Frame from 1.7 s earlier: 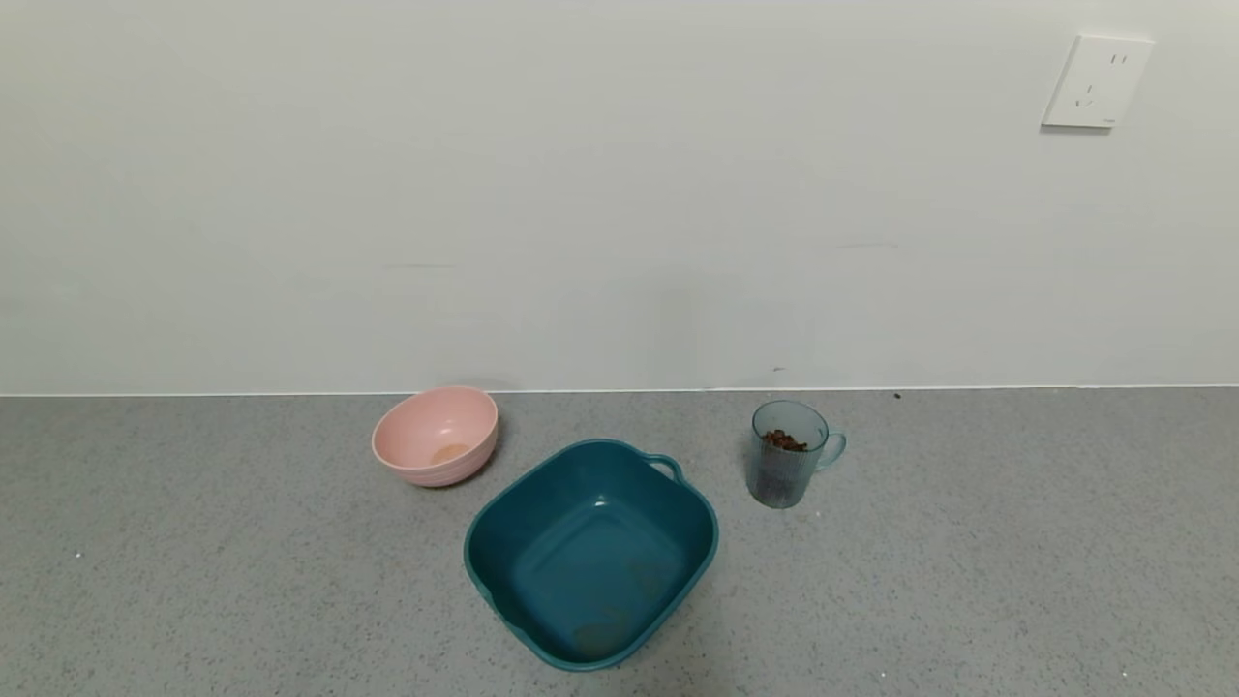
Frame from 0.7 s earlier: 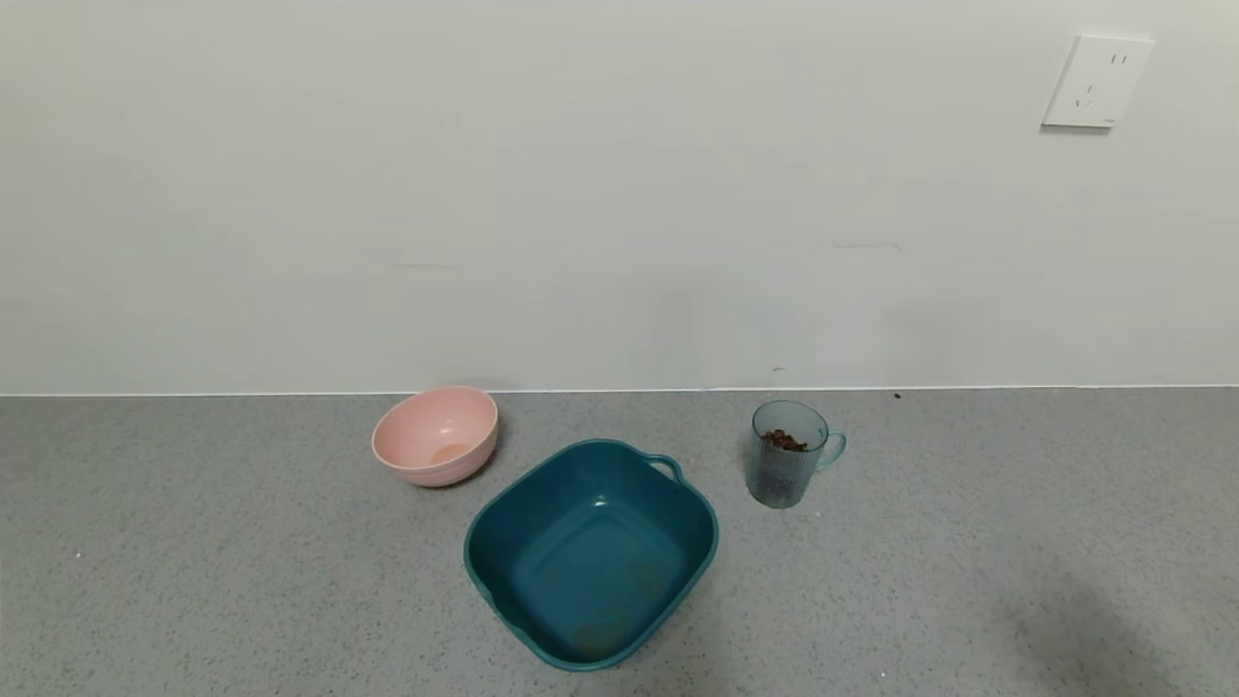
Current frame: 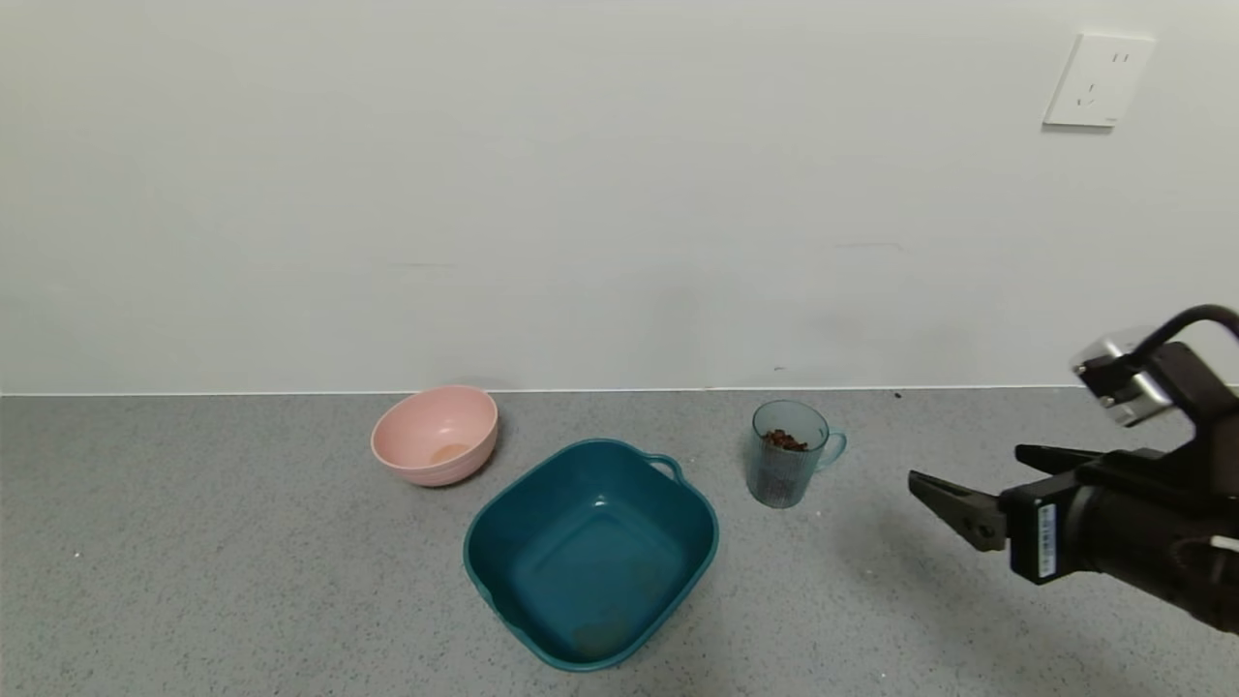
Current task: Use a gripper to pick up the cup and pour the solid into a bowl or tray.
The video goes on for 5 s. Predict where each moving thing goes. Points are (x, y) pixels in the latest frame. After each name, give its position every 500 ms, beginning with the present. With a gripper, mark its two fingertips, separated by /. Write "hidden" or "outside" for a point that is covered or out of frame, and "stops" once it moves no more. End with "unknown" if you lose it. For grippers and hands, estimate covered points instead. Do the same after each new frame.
translucent blue cup: (788, 455) (788, 455) (788, 455) (788, 455) (788, 455) (788, 455) (788, 455) (789, 454) (790, 453) (786, 440) (778, 419)
robot's right gripper: (917, 479)/(1019, 452) (808, 493)/(903, 476) (765, 498)/(852, 489) (749, 488)/(832, 486) (746, 472)/(827, 474) (746, 458)/(825, 464) (746, 446)/(824, 451) (745, 447)/(822, 451) (753, 450)/(814, 453) (754, 452)/(814, 454) (752, 441)/(814, 437)

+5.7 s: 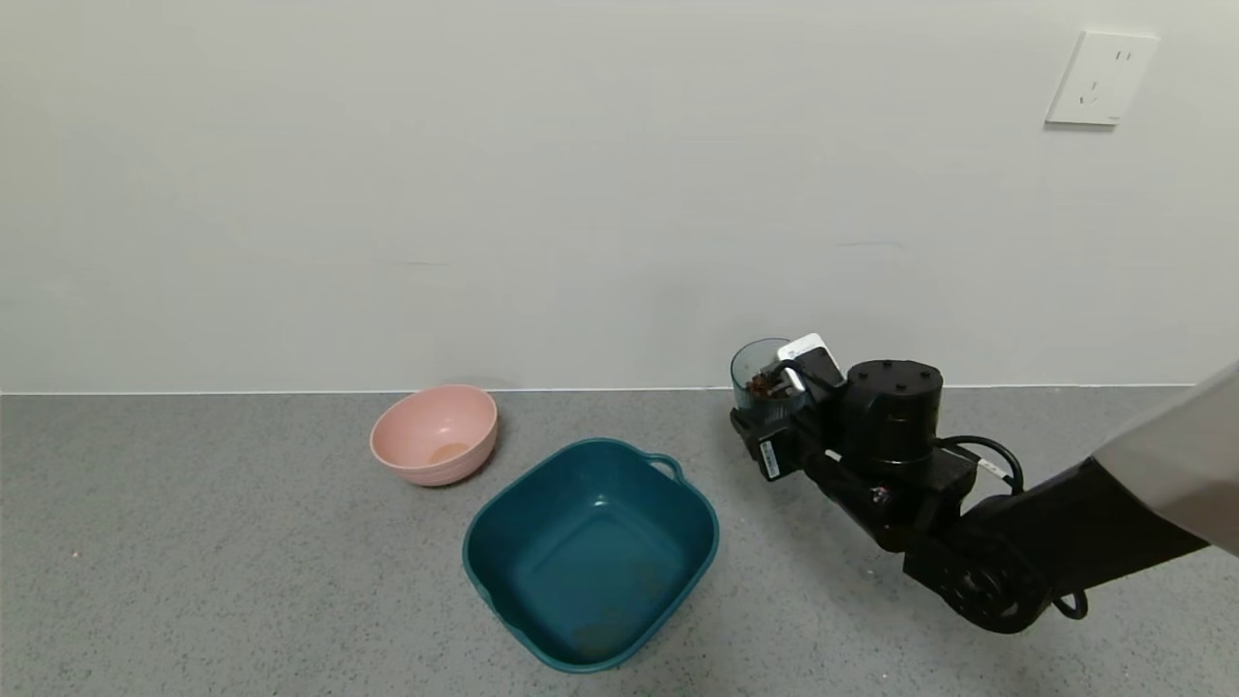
translucent blue cup: (769, 391) (746, 390) (722, 393) (702, 407) (691, 412) (687, 414) (684, 417) (680, 423) stops
brown coffee beans: (769, 401) hidden hidden (710, 415) (699, 422) (693, 427) (686, 435) (676, 447) (668, 459) (659, 482) (649, 513)
robot's right gripper: (741, 412)/(800, 385) (729, 417)/(781, 373) (710, 430)/(749, 372) (701, 444)/(725, 379) (700, 445)/(711, 377) (706, 439)/(707, 373) (701, 447)/(691, 383) (699, 449)/(681, 388) stops

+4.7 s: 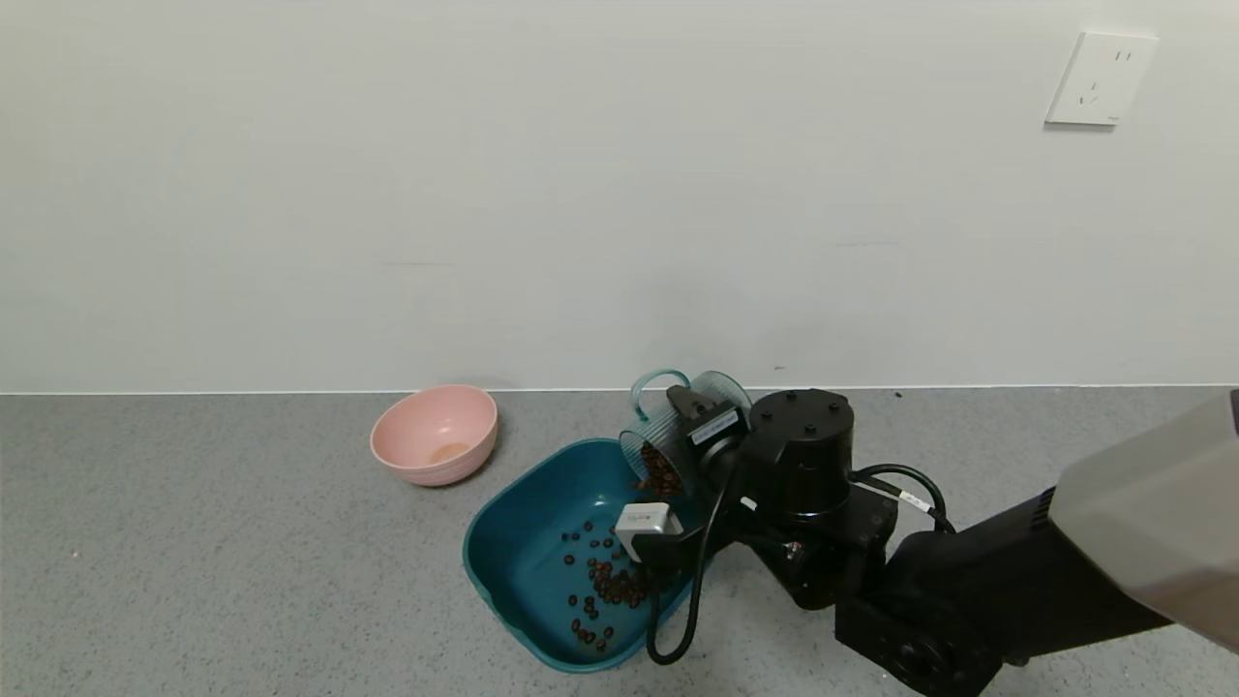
translucent blue cup: (679, 430) (683, 431) (687, 432) (694, 426) (716, 413) (749, 408) (777, 414) (801, 421) (825, 427) (832, 416) (809, 400)
brown coffee beans: (654, 498) (644, 527) (633, 556) (628, 574) stops
robot's right gripper: (699, 449)/(676, 392) (702, 449)/(680, 391) (703, 459)/(695, 394) (704, 458)/(711, 390) (717, 457)/(741, 384) (743, 446)/(787, 379) (749, 455)/(812, 408) (764, 435)/(838, 413) (786, 435)/(860, 422) (797, 422)/(870, 415) (775, 402)/(840, 398)

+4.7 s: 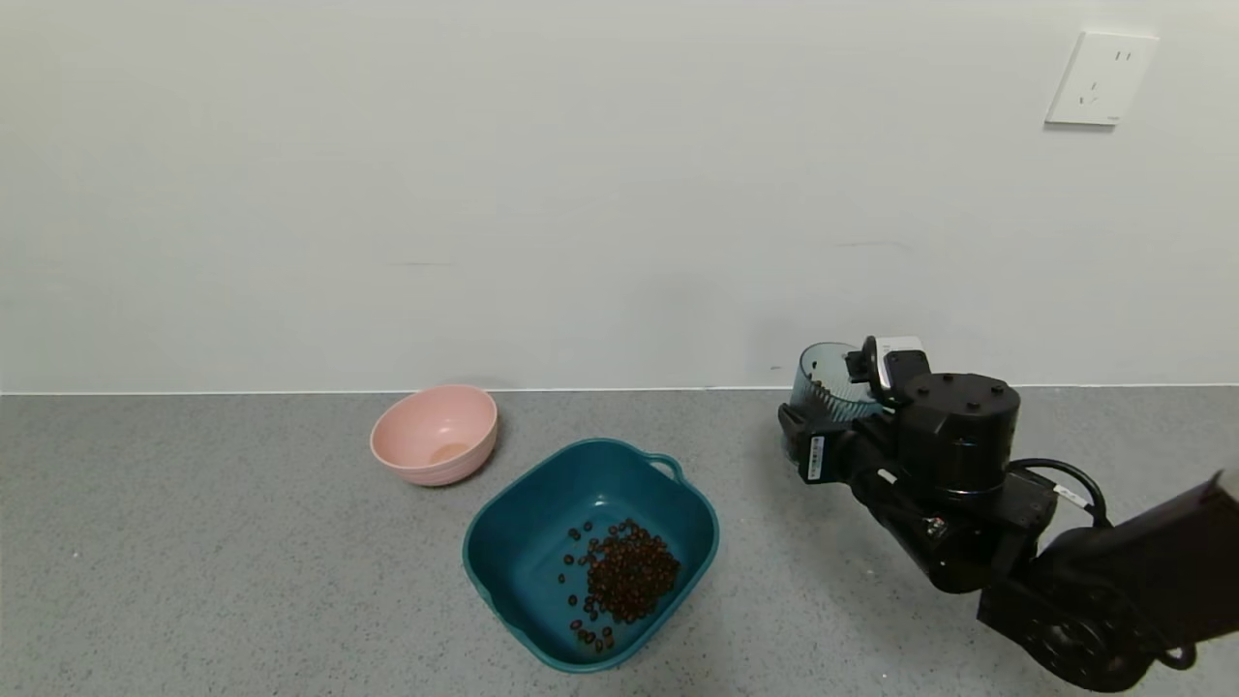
translucent blue cup: (829, 403) (792, 397) (784, 413) (777, 431) (772, 443) stops
robot's right gripper: (791, 409)/(860, 405) (759, 407)/(820, 401) (742, 428)/(798, 419) (739, 439)/(794, 429) (734, 440)/(798, 427) (743, 447)/(810, 430) (763, 463)/(833, 439) (859, 490)/(936, 452) (1106, 603)/(1188, 534) outside outside

